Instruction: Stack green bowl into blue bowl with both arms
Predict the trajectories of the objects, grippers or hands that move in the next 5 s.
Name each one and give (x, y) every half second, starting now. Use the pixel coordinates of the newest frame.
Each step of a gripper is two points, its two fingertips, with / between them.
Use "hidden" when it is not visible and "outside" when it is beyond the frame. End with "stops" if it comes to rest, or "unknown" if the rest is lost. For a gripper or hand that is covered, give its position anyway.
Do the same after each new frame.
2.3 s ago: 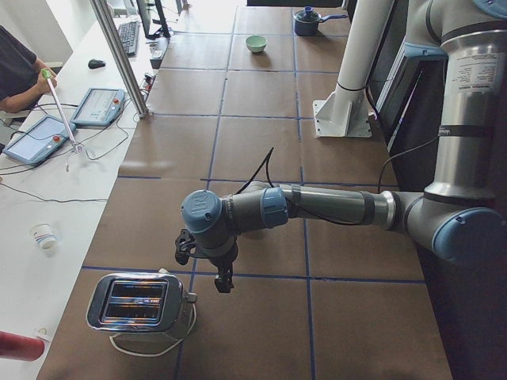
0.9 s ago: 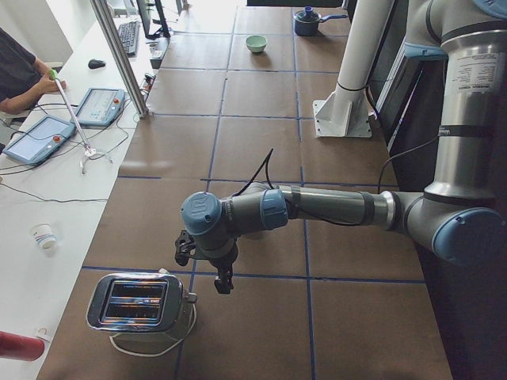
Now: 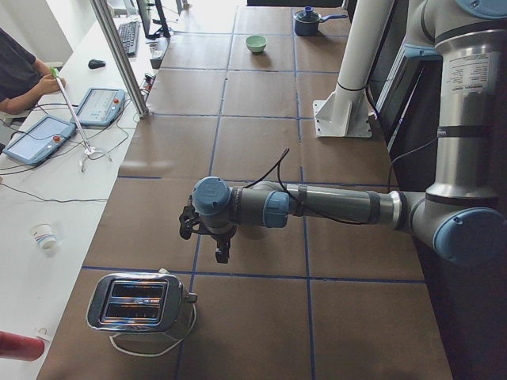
blue bowl: hidden hidden hidden (240, 210) (236, 198) (233, 187) (229, 155) (234, 121) (244, 113) (248, 112) (249, 112)
left gripper: (221, 263)/(223, 258) (230, 252)/(232, 247) (239, 242)/(240, 235) (243, 230)/(244, 224) (241, 217)/(242, 211) (239, 204)/(240, 199) (236, 167)/(237, 163) (242, 127)/(244, 125) (253, 119)/(255, 116) (255, 116)/(258, 113) (252, 115)/(255, 112)

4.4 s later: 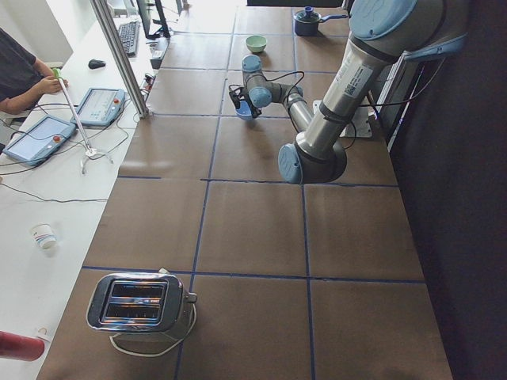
green bowl: (256, 44) (256, 44) (256, 44) (256, 44) (256, 44) (256, 44) (256, 44) (248, 50) (240, 57) (234, 65) (240, 79)
left gripper: (256, 116)/(258, 113) (252, 115)/(255, 112) (249, 114)/(253, 111) (250, 133)/(253, 130) (251, 148)/(253, 144) (249, 152)/(252, 149) (248, 156)/(250, 153) (246, 165)/(248, 161) (244, 174)/(245, 170) (241, 183)/(242, 179) (233, 197)/(235, 193)
right gripper: outside outside (246, 15)/(246, 13) (248, 24)/(248, 21) (249, 31)/(250, 29) (252, 36)/(252, 33) (254, 40)/(255, 37) (248, 48)/(248, 45) (241, 55)/(242, 52) (236, 63)/(237, 60) (242, 76)/(242, 73)

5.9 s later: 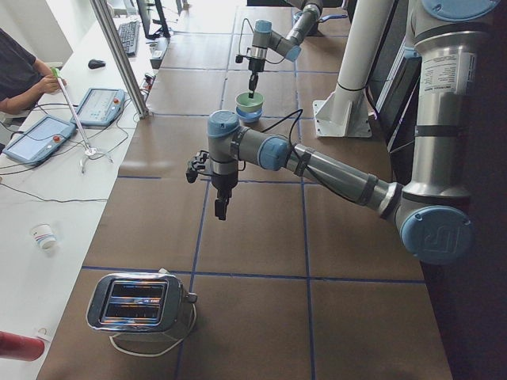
left gripper: (220, 220)/(222, 215) (216, 232)/(218, 227) (216, 251)/(218, 246) (218, 272)/(220, 267) (219, 292)/(221, 287) (220, 292)/(222, 287) stops
right gripper: (251, 98)/(252, 95) (248, 96)/(250, 93) (246, 76)/(247, 73) (243, 52)/(244, 49) (241, 28)/(242, 26) outside outside outside outside outside outside

